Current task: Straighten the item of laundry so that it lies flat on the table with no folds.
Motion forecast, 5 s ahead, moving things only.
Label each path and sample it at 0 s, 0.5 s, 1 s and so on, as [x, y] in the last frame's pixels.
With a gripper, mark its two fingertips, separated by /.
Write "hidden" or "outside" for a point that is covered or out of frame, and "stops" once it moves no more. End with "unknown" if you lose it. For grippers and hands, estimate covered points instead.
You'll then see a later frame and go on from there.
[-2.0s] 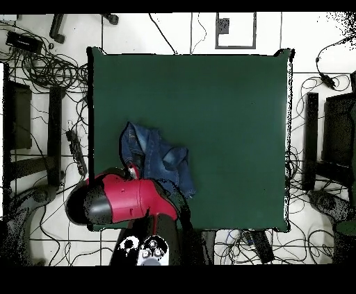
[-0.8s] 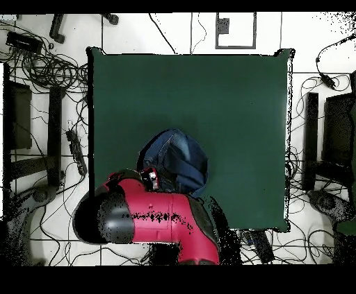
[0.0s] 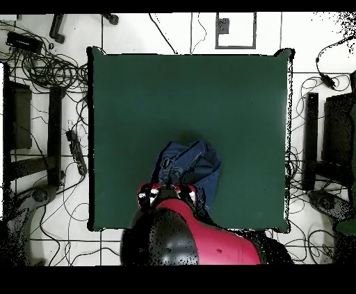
blue denim jeans: [188, 173] [188, 172] [185, 172] [181, 169] [178, 160] [180, 154] [182, 150] [180, 149] [179, 149] [171, 142] [169, 140]
gripper: [173, 180]/[174, 180] [169, 175]/[170, 175] [161, 172]/[162, 172] [143, 159]/[144, 159] [139, 135]/[140, 135] [151, 121]/[152, 121] [156, 108]/[157, 108] [151, 107]/[152, 107] [150, 108]/[150, 108] [137, 112]/[149, 111] [139, 113]/[151, 112]

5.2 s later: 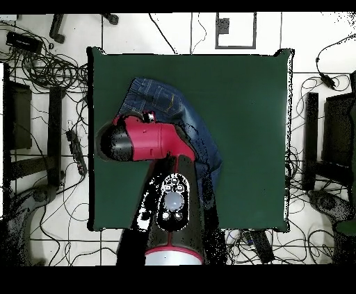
gripper: [143, 113]/[155, 112] [169, 118]/[181, 118] [195, 132]/[207, 132] [197, 144]/[209, 144] [199, 157]/[210, 155] [208, 161]/[219, 158] [211, 160]/[221, 157] [209, 162]/[219, 159] [210, 163]/[220, 160] [213, 164]/[223, 161] [214, 166]/[224, 162]

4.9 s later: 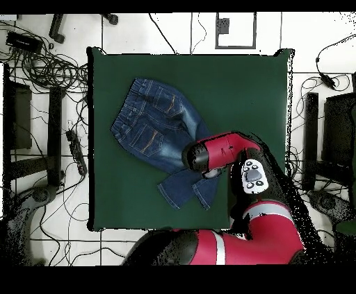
blue denim jeans: [170, 141] [170, 141] [170, 141] [171, 142] [172, 142] [173, 143] [174, 144] stops
gripper: [214, 166]/[223, 162] [215, 166]/[225, 163] [216, 166]/[226, 163] [217, 167]/[227, 164] [219, 170]/[229, 167] [220, 173]/[230, 170] [222, 175]/[232, 173] [223, 180]/[233, 178] [222, 182]/[232, 180] [222, 181]/[232, 180] [225, 181]/[225, 181]

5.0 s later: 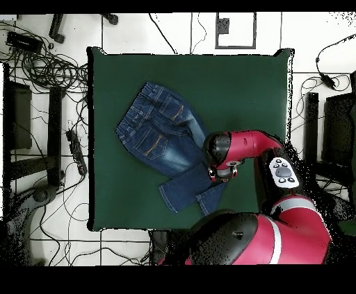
blue denim jeans: [175, 146] [176, 146] [177, 146] [182, 145] [185, 145] stops
gripper: [225, 181]/[225, 181] [225, 181]/[225, 181] [232, 178]/[232, 178] [246, 168]/[246, 168] [253, 164]/[253, 164] [253, 162]/[253, 162] [252, 162]/[252, 162] [251, 161]/[251, 161] [242, 163]/[248, 157] [239, 163]/[246, 156] [241, 162]/[246, 153]

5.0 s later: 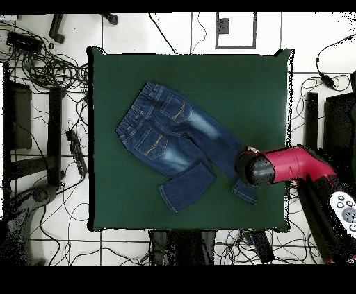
gripper: [241, 162]/[246, 153] [232, 161]/[238, 151] [228, 174]/[236, 166] [229, 193]/[237, 186] [218, 203]/[226, 196] [214, 200]/[221, 193] [218, 194]/[225, 187] [219, 190]/[227, 184] [224, 191]/[232, 185] [229, 192]/[238, 187] [223, 189]/[231, 182]

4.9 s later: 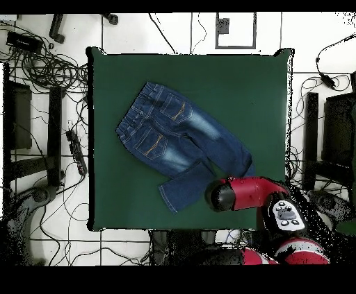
gripper: [224, 189]/[232, 183] [224, 188]/[231, 182] [224, 188]/[231, 181] [225, 188]/[232, 181] [228, 188]/[235, 181] [230, 188]/[238, 181] [232, 189]/[239, 181] [233, 188]/[241, 182] [248, 192]/[257, 187] [253, 193]/[262, 188] [253, 193]/[262, 188]

